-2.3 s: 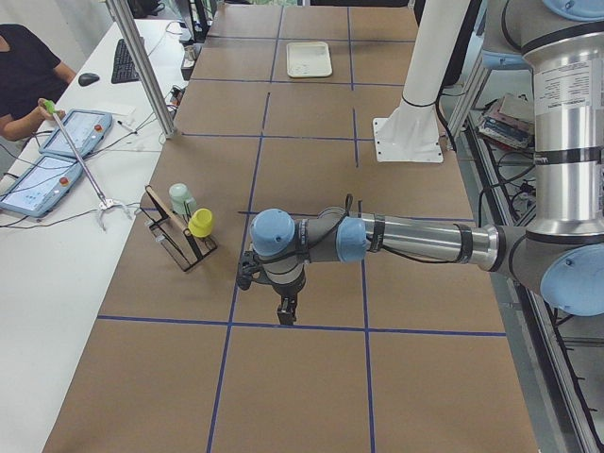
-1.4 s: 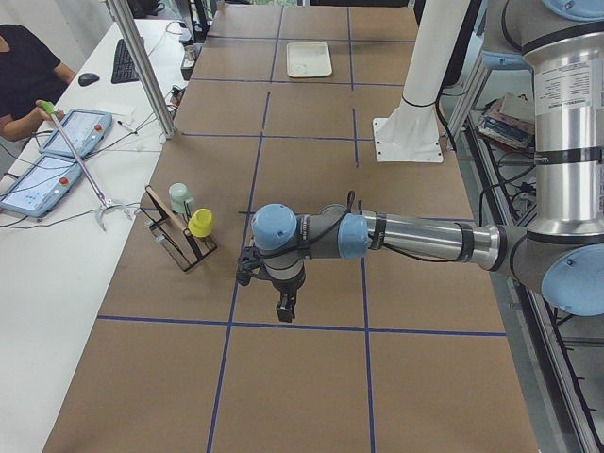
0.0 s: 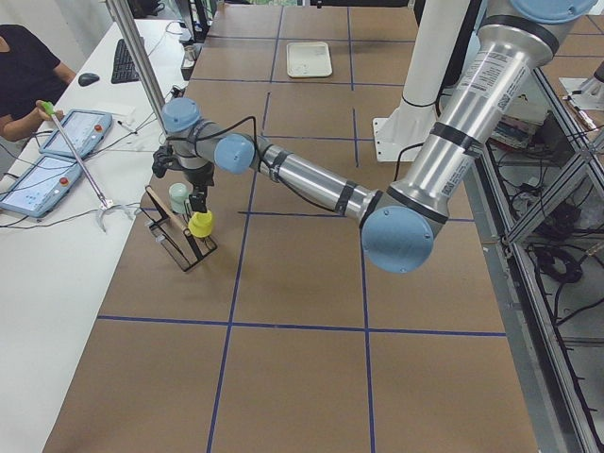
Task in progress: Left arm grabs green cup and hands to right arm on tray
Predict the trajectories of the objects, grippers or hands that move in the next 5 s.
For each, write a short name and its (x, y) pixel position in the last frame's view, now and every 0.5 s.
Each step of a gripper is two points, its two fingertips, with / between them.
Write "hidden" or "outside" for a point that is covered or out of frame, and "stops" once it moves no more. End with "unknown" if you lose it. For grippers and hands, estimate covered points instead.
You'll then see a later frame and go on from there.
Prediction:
pale green cup: (182, 198) (182, 198) (182, 198) (182, 196) (182, 184) (182, 172) (214, 143) hidden hidden hidden hidden
robot's left gripper: (204, 213)/(211, 188) (184, 195)/(190, 174) (177, 196)/(182, 176) (176, 201)/(181, 181) (176, 202)/(180, 186) (174, 179)/(178, 165) (206, 146)/(207, 132) (266, 118)/(262, 103) (291, 93)/(286, 77) (296, 76)/(290, 59) (311, 76)/(305, 59)
robot's right gripper: (320, 9)/(317, 4) (319, 9)/(316, 4) (318, 10)/(316, 5) (319, 11)/(316, 5) (319, 11)/(317, 6) (319, 12)/(316, 6) (315, 19)/(311, 16) (309, 35)/(304, 33) (306, 47)/(304, 51) (317, 43)/(317, 56) (324, 33)/(325, 52)

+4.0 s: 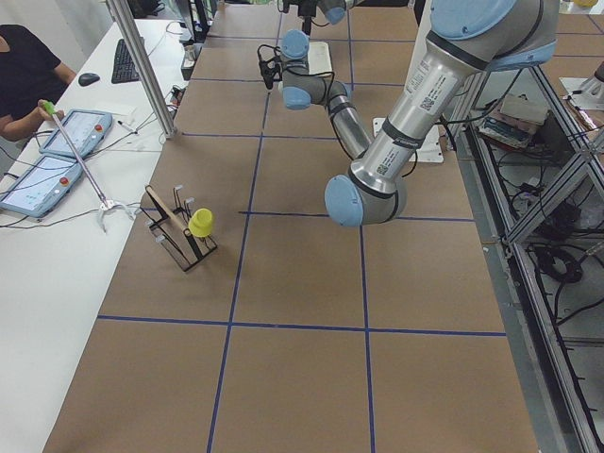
pale green cup: hidden hidden hidden (324, 58) (327, 57) (331, 57) (333, 57) (333, 57) (318, 57) (301, 55) (293, 52)
robot's left gripper: (291, 93)/(286, 77) (296, 76)/(290, 59) (311, 76)/(305, 59) (328, 71)/(321, 56) (330, 70)/(323, 55) (331, 69)/(324, 54) (332, 69)/(325, 54) (330, 78)/(320, 57) (302, 95)/(291, 74) (276, 128)/(268, 105) (264, 146)/(256, 122)
robot's right gripper: (306, 47)/(304, 51) (317, 43)/(317, 56) (324, 33)/(325, 52) (325, 29)/(326, 50) (330, 30)/(331, 52) (333, 34)/(334, 55) (334, 47)/(334, 51) (334, 48)/(334, 49) (327, 57)/(328, 58) (301, 58)/(301, 58) (288, 47)/(288, 48)

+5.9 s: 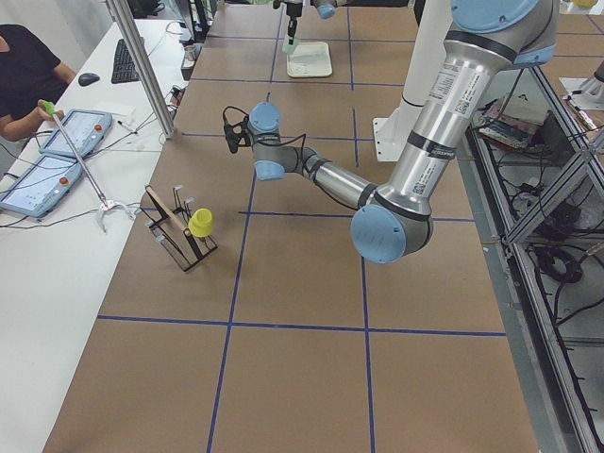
pale green cup: (290, 44) (297, 46) (304, 47) (307, 49) stops
robot's left gripper: (255, 157)/(249, 133) (249, 166)/(243, 142) (249, 173)/(244, 148) (251, 174)/(245, 150) (251, 174)/(246, 150) (256, 179)/(251, 155) (267, 236)/(270, 210) (261, 292)/(273, 264) (284, 318)/(295, 286) (301, 315)/(307, 281) (303, 317)/(307, 283)
robot's right gripper: (291, 44)/(291, 44) (301, 44)/(301, 43) (309, 49)/(309, 48) (310, 51)/(310, 50) (309, 53)/(309, 50) (305, 36)/(303, 28) (307, 14)/(304, 6) (311, 9)/(308, 0) stops

